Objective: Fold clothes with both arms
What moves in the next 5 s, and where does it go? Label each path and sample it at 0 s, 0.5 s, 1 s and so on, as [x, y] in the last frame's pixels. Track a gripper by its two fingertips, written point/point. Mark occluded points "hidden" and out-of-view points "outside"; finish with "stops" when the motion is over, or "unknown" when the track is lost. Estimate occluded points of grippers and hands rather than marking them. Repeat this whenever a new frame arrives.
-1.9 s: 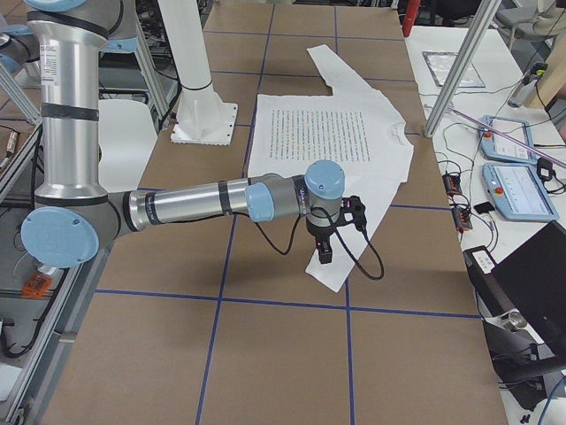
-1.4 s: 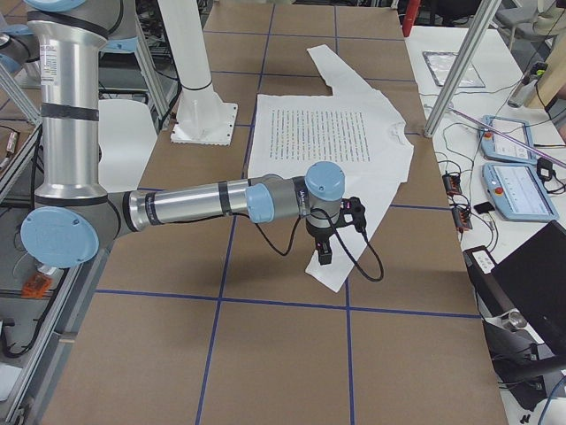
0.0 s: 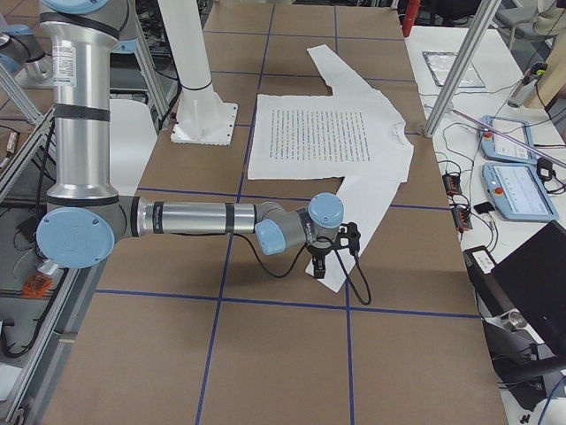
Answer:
white long-sleeved printed shirt: [337, 148] [337, 148] [337, 148] [337, 148] [337, 148] [337, 148] [338, 146] [339, 141] [337, 137] [336, 133] [335, 130]
robot's right gripper: [315, 245]/[317, 272] [324, 250]/[319, 274] [322, 257]/[315, 278] [320, 260]/[315, 278] [317, 264]/[312, 278] [314, 269]/[314, 270] [328, 226]/[328, 226] [356, 157]/[356, 157] [362, 103]/[362, 103] [343, 91]/[343, 91] [333, 92]/[333, 92]

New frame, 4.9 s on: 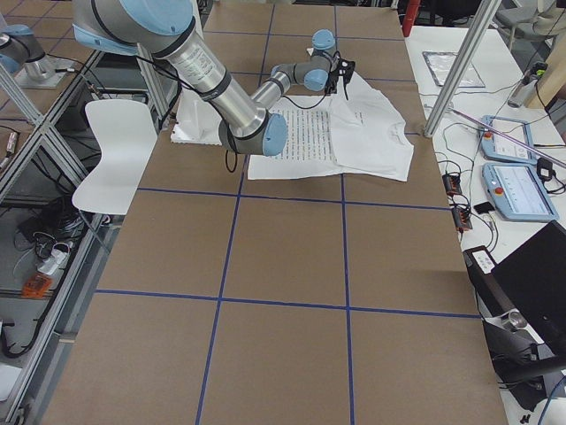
robot's left gripper: outside outside outside outside outside outside/[324, 6] [329, 21]/[327, 27] [329, 36]/[328, 42] [328, 40]/[327, 46] [325, 45]/[324, 50] [324, 47]/[323, 50]
robot's right gripper: [335, 93]/[335, 93] [331, 89]/[331, 89] [329, 87]/[329, 87] [332, 86]/[331, 87] [333, 80]/[330, 87] [337, 76]/[332, 92] [347, 100]/[339, 118] [348, 112]/[340, 130] stops

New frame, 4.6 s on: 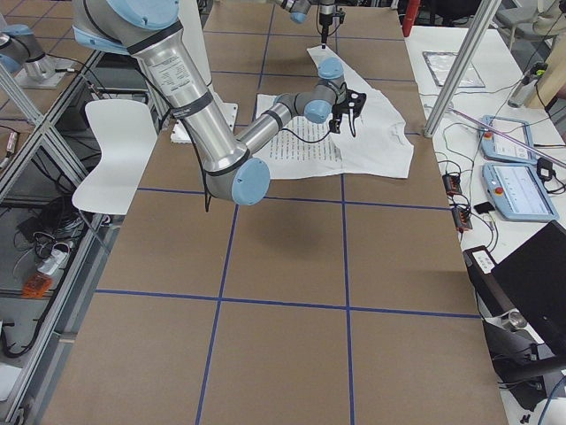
robot's left gripper: [325, 45]/[324, 50] [324, 47]/[323, 50] [327, 47]/[326, 47] [334, 45]/[334, 45] [343, 61]/[343, 61] [344, 86]/[344, 86] [341, 115]/[341, 115] [338, 130]/[338, 130] [338, 141]/[338, 141] [339, 146]/[339, 146] [342, 149]/[342, 149]
robot's right gripper: [347, 115]/[339, 133] [346, 115]/[338, 133] [346, 116]/[338, 134] [344, 120]/[336, 138] [344, 133]/[335, 152] [345, 157]/[337, 177] [339, 179]/[331, 201] [338, 184]/[330, 205] stops

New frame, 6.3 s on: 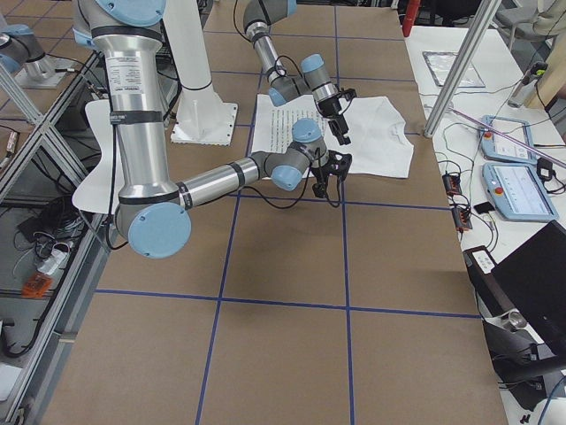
robot's left gripper: [344, 145]/[349, 145] [342, 124]/[347, 124] [342, 96]/[344, 95] [345, 89]/[347, 88] [346, 88]/[347, 87] [345, 87]/[347, 86] [345, 87]/[347, 86] [344, 86]/[345, 85] [344, 85]/[345, 84] [342, 84]/[343, 83] [321, 74]/[323, 74]
robot's right gripper: [335, 176]/[327, 196] [315, 149]/[304, 168] [281, 151]/[268, 168] [262, 163]/[249, 176] [258, 167]/[246, 179] [256, 170]/[245, 180] [254, 170]/[244, 180] [253, 172]/[244, 181] [252, 174]/[245, 180] [249, 176]/[249, 176] [247, 170]/[247, 170]

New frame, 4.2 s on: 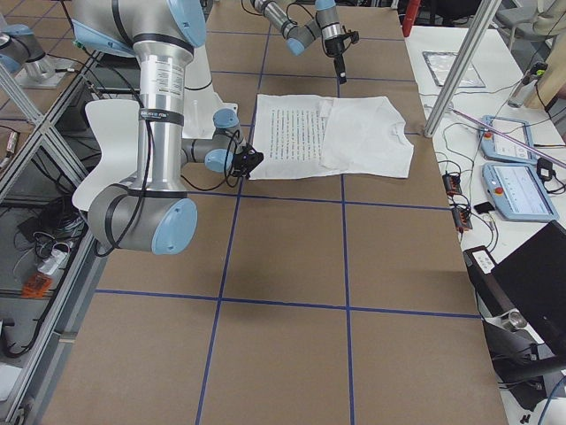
robot's left gripper: [343, 85]/[344, 84] [339, 82]/[340, 81] [311, 72]/[313, 73] [280, 81]/[284, 85] [263, 89]/[268, 94] [256, 92]/[260, 98] [256, 93]/[261, 99] [258, 95]/[261, 100] [259, 98]/[260, 98] [260, 95]/[260, 95] [254, 87]/[254, 87]
robot's right gripper: [250, 176]/[247, 179] [249, 175]/[249, 175] [247, 170]/[247, 170] [247, 169]/[246, 170] [246, 172]/[246, 172] [246, 172]/[246, 172] [246, 172]/[246, 172] [246, 172]/[246, 172] [246, 172]/[246, 172] [245, 170]/[245, 170] [236, 159]/[236, 159]

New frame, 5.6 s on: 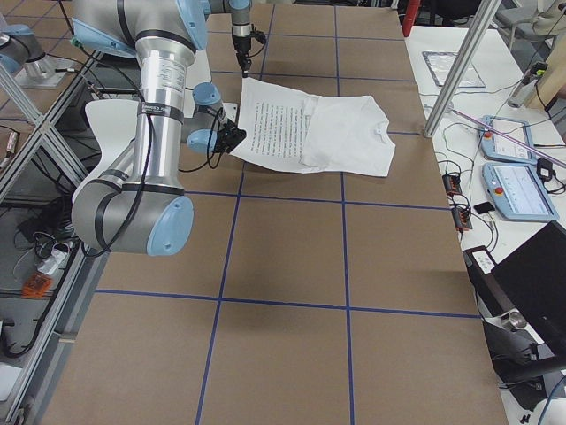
white long-sleeved printed shirt: [317, 131] [325, 131] [332, 132] [339, 132] [345, 132] [349, 133] stops
robot's left gripper: [246, 78]/[246, 78] [271, 75]/[271, 75] [310, 73]/[310, 73] [338, 74]/[338, 74] [355, 79]/[355, 79] [364, 87]/[364, 87] [370, 91]/[370, 91] [370, 91]/[370, 91] [370, 91]/[370, 91] [374, 83]/[377, 85] [373, 79]/[377, 80]
robot's right gripper: [230, 151]/[230, 151] [253, 150]/[253, 150] [291, 150]/[291, 150] [330, 153]/[330, 153] [364, 160]/[364, 160] [376, 167]/[376, 167] [378, 173]/[377, 173] [378, 173]/[378, 173] [379, 170]/[379, 170] [384, 161]/[380, 166] [355, 154]/[348, 163]

